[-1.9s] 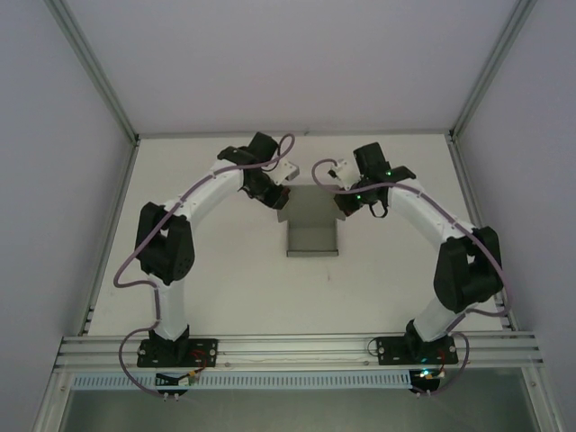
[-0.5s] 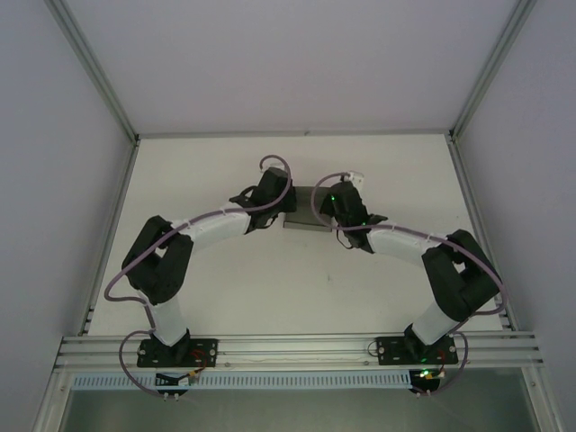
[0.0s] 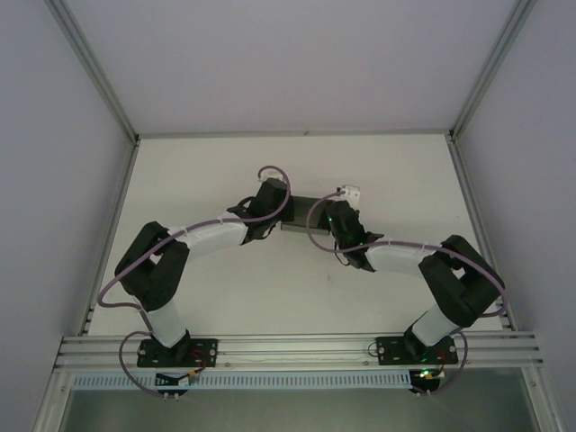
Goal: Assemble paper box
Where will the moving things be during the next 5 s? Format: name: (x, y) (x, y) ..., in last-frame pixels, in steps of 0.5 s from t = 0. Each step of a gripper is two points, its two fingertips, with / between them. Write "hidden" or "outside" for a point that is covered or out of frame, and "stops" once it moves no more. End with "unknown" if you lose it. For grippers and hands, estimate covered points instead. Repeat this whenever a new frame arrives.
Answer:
grey paper box: (306, 215) (304, 219) (304, 219) (303, 219) (305, 219) (310, 216) (312, 214) (312, 211) (311, 206) (320, 190) (331, 194)
robot's left gripper: (286, 200)/(287, 200) (275, 218)/(284, 219) (256, 183)/(290, 183) (270, 204)/(292, 199) (278, 210)/(294, 205) (287, 208)/(293, 206) (288, 207)/(289, 207) (289, 207)/(289, 207) (288, 206)/(290, 205) (272, 177)/(292, 178) (287, 190)/(303, 222)
robot's right gripper: (331, 204)/(331, 204) (329, 208)/(329, 208) (330, 210)/(330, 210) (329, 209)/(329, 209) (324, 233)/(341, 229) (322, 237)/(352, 231) (323, 201)/(349, 208) (320, 201)/(340, 212) (316, 198)/(324, 205) (327, 183)/(335, 190) (344, 183)/(351, 197)

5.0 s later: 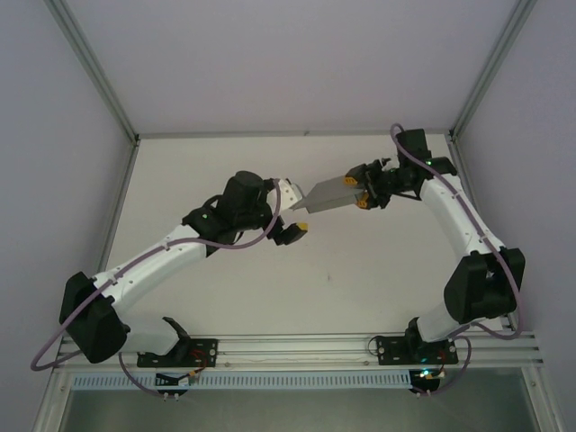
grey paper box: (331, 194) (330, 201) (329, 203) (328, 203) (311, 230) (305, 242) (306, 239) (307, 239) (306, 238) (305, 238) (299, 240)
robot's left gripper: (287, 189)/(304, 222) (294, 190)/(308, 222) (304, 197)/(309, 212) (299, 202)/(303, 216) (281, 237)/(283, 250) (282, 237)/(285, 249) (283, 236)/(286, 247) (284, 235)/(287, 246) (284, 235)/(287, 246) (283, 234)/(286, 245) (282, 230)/(287, 247)
robot's right gripper: (344, 182)/(351, 197) (340, 188)/(345, 204) (339, 192)/(345, 209) (341, 175)/(355, 206) (360, 176)/(389, 174) (340, 209)/(355, 201) (333, 225)/(341, 218) (336, 222)/(337, 221) (333, 220)/(333, 220) (329, 219)/(329, 219) (329, 226)/(329, 226)

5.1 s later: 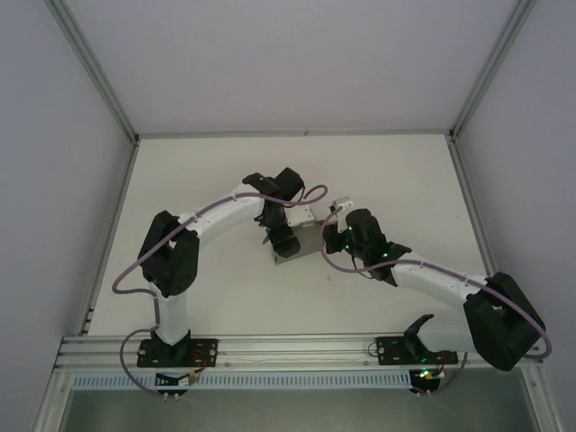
robot's left gripper: (281, 226)/(290, 249) (268, 209)/(285, 236) (239, 220)/(258, 229) (253, 221)/(261, 225) (257, 225)/(258, 225) (260, 227)/(260, 227) (261, 226)/(261, 226) (262, 229)/(262, 229) (264, 234)/(264, 234) stops
robot's right gripper: (324, 226)/(324, 226) (318, 225)/(318, 225) (315, 224)/(315, 224) (315, 226)/(315, 226) (314, 227)/(314, 227) (315, 229)/(315, 229) (315, 230)/(316, 230) (317, 232)/(317, 232) (316, 235)/(319, 235) (301, 228)/(334, 220) (317, 221)/(345, 224)

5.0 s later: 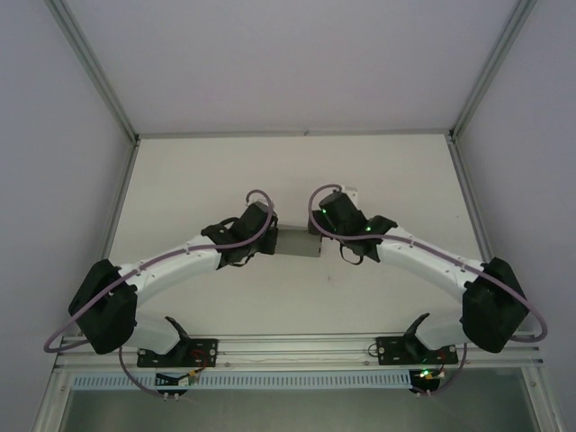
grey paper box: (295, 240) (293, 244) (292, 245) (292, 244) (294, 242) (293, 241) (282, 247) (282, 247) (284, 240) (292, 227) (293, 230)
robot's left gripper: (268, 233)/(268, 233) (256, 237)/(271, 242) (246, 233)/(277, 238) (261, 239)/(274, 237) (270, 236)/(270, 236) (268, 233)/(273, 232) (244, 210)/(275, 209) (193, 212)/(227, 207) (187, 220)/(221, 214) (180, 221)/(215, 214) (180, 225)/(214, 217)
robot's right gripper: (316, 218)/(345, 221) (316, 226)/(332, 232) (313, 227)/(326, 231) (312, 228)/(325, 230) (316, 228)/(318, 228) (316, 224)/(319, 224) (295, 221)/(324, 214) (278, 245)/(288, 215) (286, 245)/(288, 225) (294, 226)/(295, 209) (301, 236)/(301, 209)

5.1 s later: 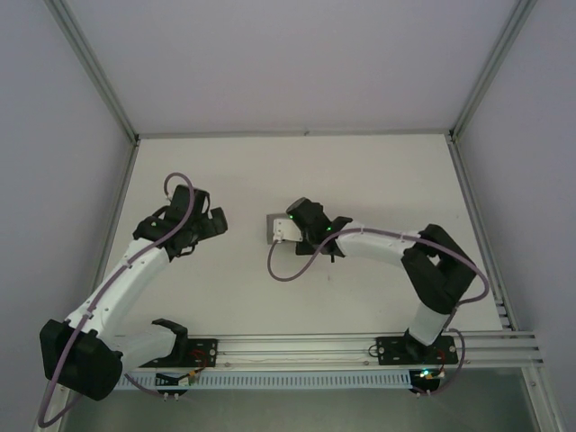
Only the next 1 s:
robot's left gripper: (181, 225)/(215, 218) (172, 208)/(205, 198) (167, 217)/(198, 210)
robot's right gripper: (301, 239)/(302, 209) (307, 223)/(327, 193) (368, 211)/(399, 208)

